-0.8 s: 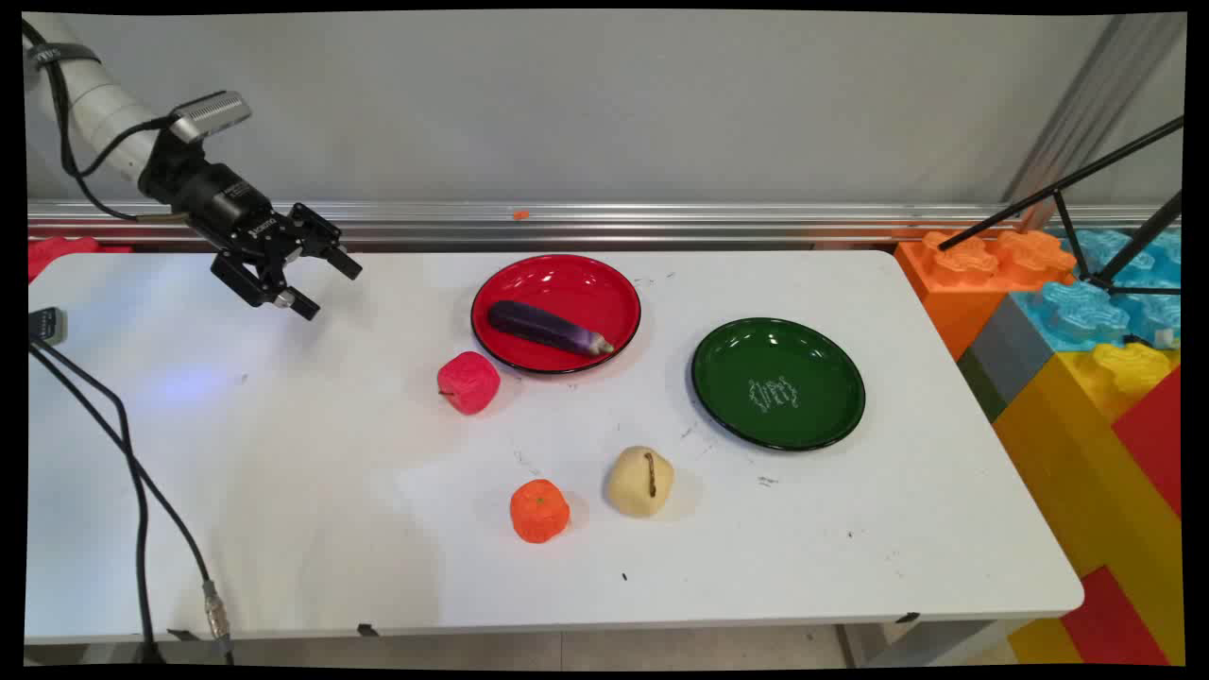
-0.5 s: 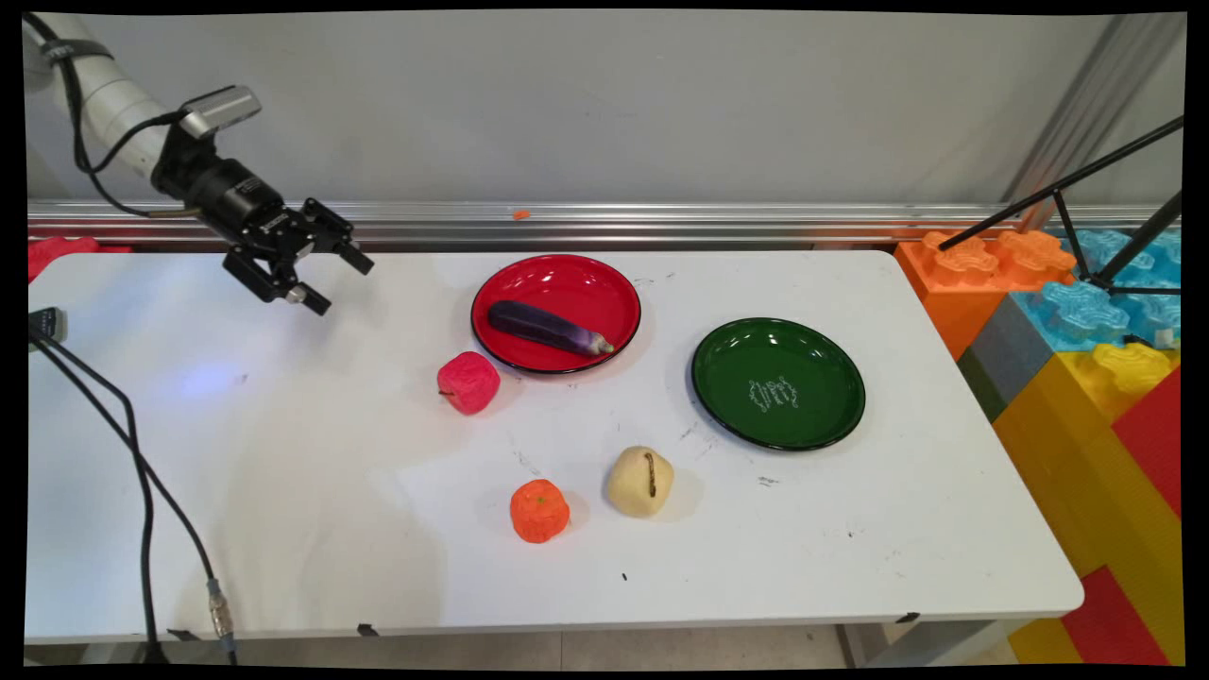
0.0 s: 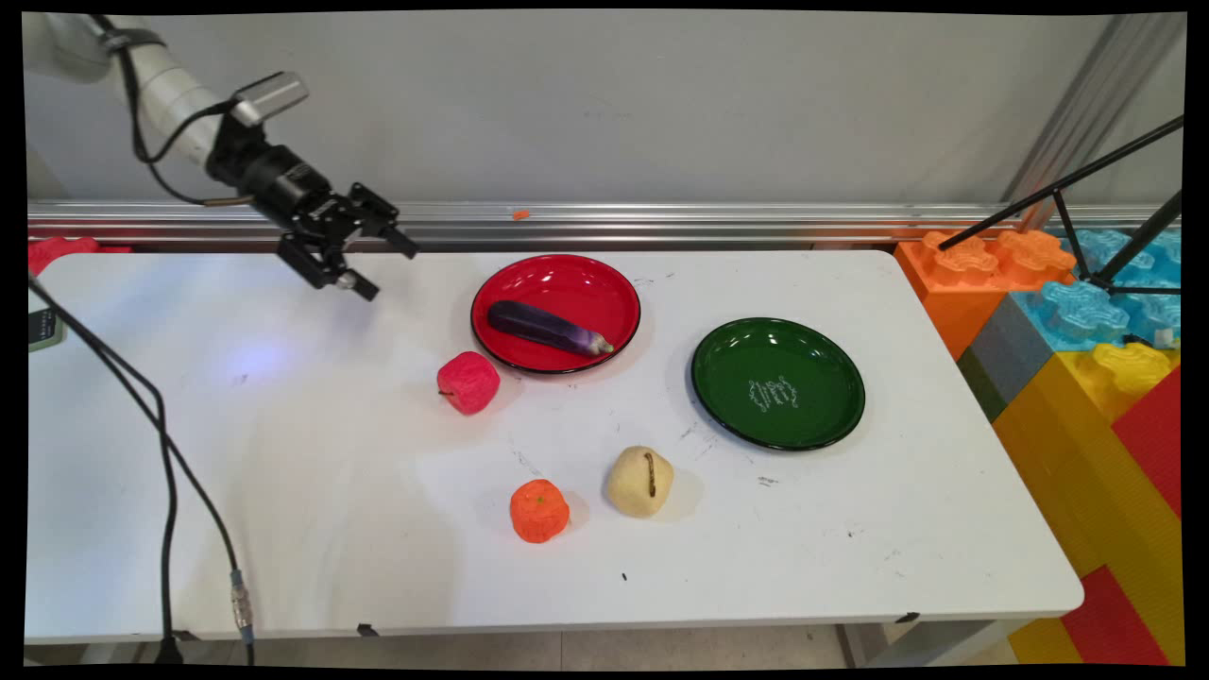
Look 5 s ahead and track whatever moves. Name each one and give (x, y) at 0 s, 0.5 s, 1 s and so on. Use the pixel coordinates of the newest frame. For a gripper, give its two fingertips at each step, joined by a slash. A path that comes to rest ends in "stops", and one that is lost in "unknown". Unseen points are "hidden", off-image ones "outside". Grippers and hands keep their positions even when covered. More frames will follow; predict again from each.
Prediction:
purple eggplant: (546, 329) (546, 329) (546, 329) (546, 329) (546, 329) (546, 329) (546, 327) (548, 324) (552, 310) (539, 297) (509, 304)
black robot gripper: (374, 293)/(414, 253) (443, 286)/(474, 243) (476, 301)/(507, 259) (502, 315)/(532, 276) (513, 324)/(541, 285) (517, 332)/(541, 292) (521, 332)/(537, 305) (523, 327)/(535, 308) (525, 314)/(535, 295) (510, 303)/(520, 284) (478, 311)/(490, 292)

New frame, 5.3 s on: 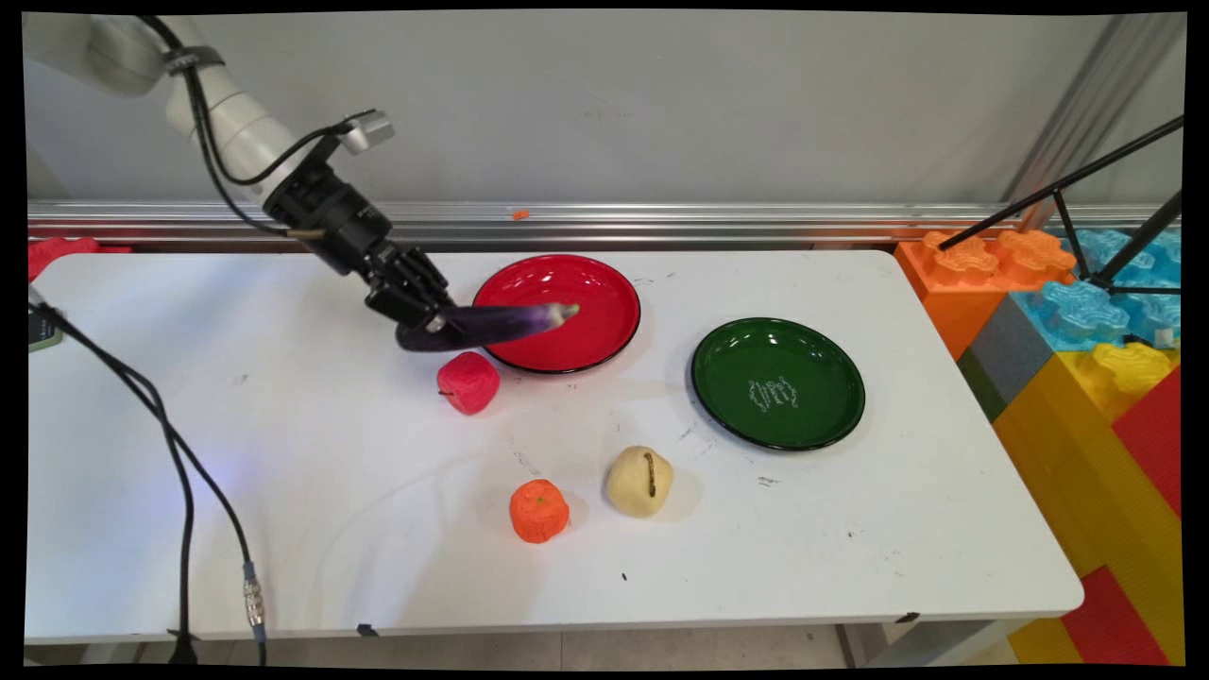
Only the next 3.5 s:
purple eggplant: (480, 327) (471, 357) (474, 383) (473, 405) (474, 425) (480, 431) (491, 433) (491, 464)
black robot gripper: (448, 332)/(459, 314) (439, 363)/(452, 342) (444, 389)/(457, 368) (443, 410)/(456, 390) (442, 429)/(455, 408) (448, 437)/(461, 416) (461, 438)/(474, 416) (464, 444)/(483, 410)

